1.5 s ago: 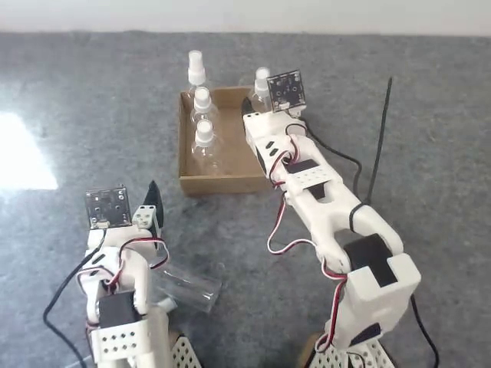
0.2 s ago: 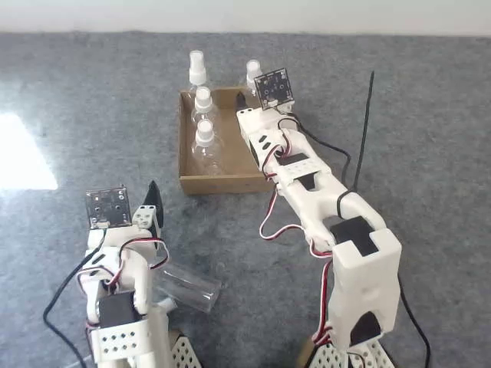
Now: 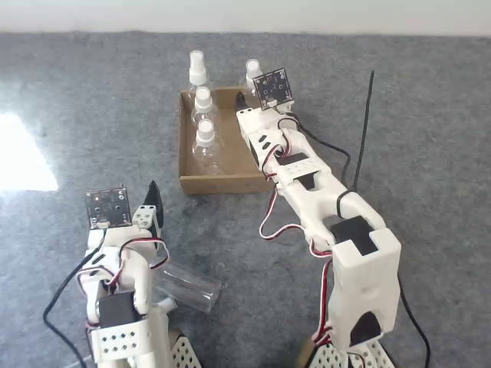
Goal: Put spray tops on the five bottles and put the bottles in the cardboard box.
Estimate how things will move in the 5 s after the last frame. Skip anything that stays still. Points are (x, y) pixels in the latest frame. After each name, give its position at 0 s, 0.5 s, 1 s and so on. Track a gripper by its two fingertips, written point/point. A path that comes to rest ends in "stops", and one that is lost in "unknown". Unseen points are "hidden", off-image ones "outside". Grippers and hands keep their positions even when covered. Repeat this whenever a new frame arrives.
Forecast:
left gripper: (123, 196)/(153, 180) (123, 196)/(153, 180) (123, 196)/(153, 180) (123, 196)/(153, 180) (123, 196)/(153, 180) (123, 196)/(153, 180) (120, 197)/(151, 180) (115, 197)/(145, 180) (110, 198)/(139, 180) (89, 200)/(116, 181) (54, 204)/(80, 183)
right gripper: (239, 92)/(269, 89) (242, 101)/(278, 94) (245, 109)/(287, 100) (247, 114)/(288, 104) (252, 123)/(291, 111) (259, 129)/(297, 116) (260, 134)/(299, 120) (255, 146)/(294, 131) (250, 158)/(290, 141) (231, 184)/(268, 161) (206, 221)/(238, 191)

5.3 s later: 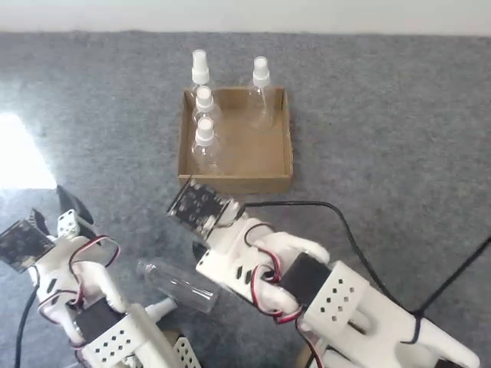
clear uncapped bottle: (181, 284) (181, 284) (181, 284) (181, 284) (179, 283) (174, 279) (167, 274) (162, 270) stops
left gripper: (32, 208)/(58, 185) (31, 208)/(57, 185) (5, 230)/(27, 203) (0, 235)/(21, 207) stops
right gripper: (193, 242)/(222, 209) (183, 257)/(209, 222) (185, 264)/(213, 217) (176, 297)/(198, 237) (174, 301)/(195, 244) (178, 294)/(199, 244) (181, 283)/(200, 239) (184, 272)/(202, 233) (189, 266)/(210, 226) (192, 266)/(214, 223) (182, 295)/(207, 233)

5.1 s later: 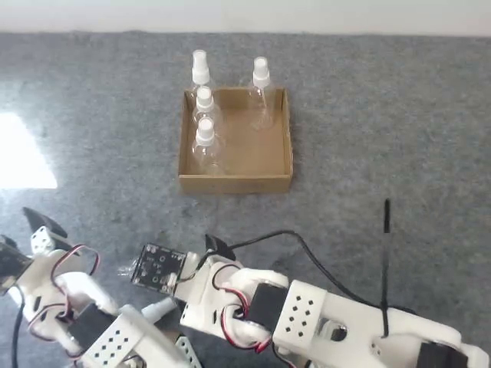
clear uncapped bottle: (162, 270) (162, 270) (162, 270) (162, 270) (161, 270) (161, 271) (161, 271) (161, 269) (163, 264) (173, 265) (217, 260)
left gripper: (1, 235)/(23, 207) (1, 235)/(23, 207) (2, 235)/(24, 207) (2, 235)/(24, 208) (2, 235)/(24, 208) (2, 235)/(24, 208) (2, 235)/(24, 208) (2, 235)/(24, 208) (2, 235)/(24, 208) (2, 235)/(24, 208) (23, 229)/(45, 206)
right gripper: (180, 301)/(206, 235) (186, 294)/(199, 220) (179, 294)/(190, 222) (176, 285)/(189, 223) (181, 281)/(192, 227) (181, 284)/(191, 228) (178, 289)/(189, 229) (178, 287)/(186, 239) (185, 279)/(188, 246) (201, 279)/(203, 247) (238, 278)/(246, 248)

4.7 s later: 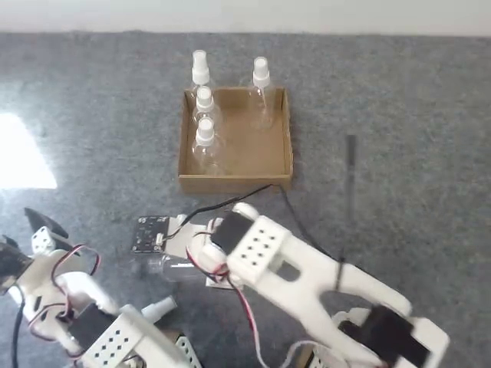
clear uncapped bottle: (178, 268) (243, 255) (308, 243) (349, 237) (353, 238) (357, 239) (359, 240) (360, 239) (362, 241) (363, 245) (366, 244)
left gripper: (2, 235)/(25, 208) (37, 226)/(59, 205) (72, 218)/(94, 202) (94, 212)/(117, 200) (95, 212)/(121, 200) (96, 212)/(125, 200) stops
right gripper: (206, 282)/(209, 250) (260, 275)/(271, 246) (313, 268)/(334, 243) (345, 262)/(371, 239) (344, 259)/(370, 235) (343, 255)/(369, 232) (339, 249)/(365, 226) (334, 242)/(360, 220) (331, 241)/(357, 219) (330, 247)/(356, 224) (331, 242)/(358, 219)

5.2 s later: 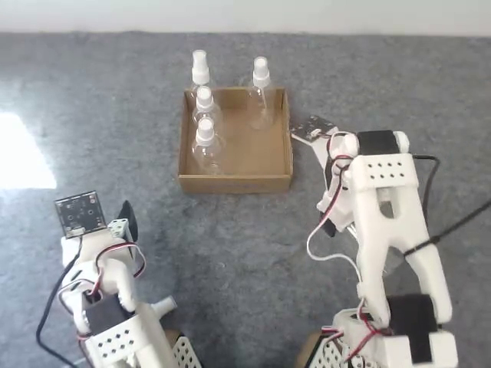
clear uncapped bottle: (367, 241) (363, 235) hidden hidden (354, 216) (355, 213) stops
left gripper: (97, 212)/(127, 200) (97, 212)/(127, 200) (97, 212)/(127, 200) (97, 212)/(127, 200) (97, 212)/(127, 200) (103, 218)/(127, 211) (119, 232)/(143, 234) (137, 251)/(162, 262) (148, 276)/(174, 295) (149, 291)/(170, 311) (150, 293)/(170, 307)
right gripper: (332, 237)/(358, 214) (321, 230)/(351, 208) (316, 230)/(346, 209) (315, 224)/(345, 205) (318, 209)/(350, 194) (320, 201)/(352, 189) (322, 198)/(355, 187) stops

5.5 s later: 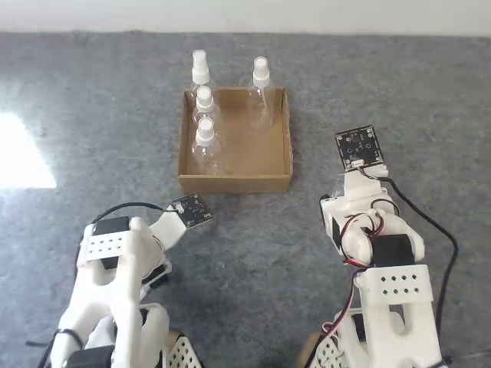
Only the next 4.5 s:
white spray top: (134, 299) (132, 294) (132, 294) (132, 292) (124, 287) (111, 268) (99, 251) (90, 236) (80, 233) (76, 235)
left gripper: (143, 278)/(160, 286) (134, 262)/(151, 272) (127, 262)/(145, 274) (129, 281)/(147, 295) (127, 278)/(137, 289) (116, 260)/(127, 268) (106, 243)/(118, 248) (96, 226)/(109, 230) (85, 220)/(98, 223) (81, 220)/(94, 223)

